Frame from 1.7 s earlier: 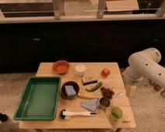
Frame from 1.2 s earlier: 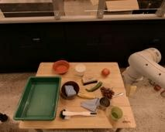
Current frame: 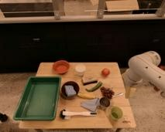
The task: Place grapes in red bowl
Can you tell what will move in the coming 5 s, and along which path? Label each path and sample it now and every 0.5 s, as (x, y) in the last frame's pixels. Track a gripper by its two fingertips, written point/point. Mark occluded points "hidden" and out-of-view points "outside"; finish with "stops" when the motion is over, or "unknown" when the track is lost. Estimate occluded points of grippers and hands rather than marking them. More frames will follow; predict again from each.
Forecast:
robot's right gripper: (128, 97)/(123, 79) (126, 98)/(122, 79) (125, 98)/(121, 80) (123, 100)/(118, 81) (120, 101)/(116, 83) (117, 101)/(113, 83) (115, 101)/(111, 84) (112, 100)/(109, 83) stops

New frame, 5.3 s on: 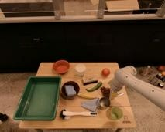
robot's right gripper: (110, 99)/(108, 85) (111, 99)/(109, 86) (111, 101)/(109, 86) (112, 95)/(111, 88) (111, 99)/(110, 87) (111, 93)/(111, 87) (111, 90)/(111, 86) (111, 86)/(110, 81) (113, 95)/(109, 80) (114, 97)/(108, 81) (112, 98)/(107, 82)

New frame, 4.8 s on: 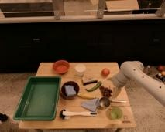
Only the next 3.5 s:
bunch of purple grapes: (106, 92) (106, 92) (106, 91) (106, 91) (106, 91) (106, 89) (110, 86) (111, 81)
robot's right gripper: (113, 98)/(107, 82) (110, 98)/(105, 84) (107, 94)/(105, 90) (107, 91)/(107, 90) (107, 91)/(107, 90) (108, 89)/(108, 88) (112, 84)/(112, 83) (113, 80)/(113, 78)

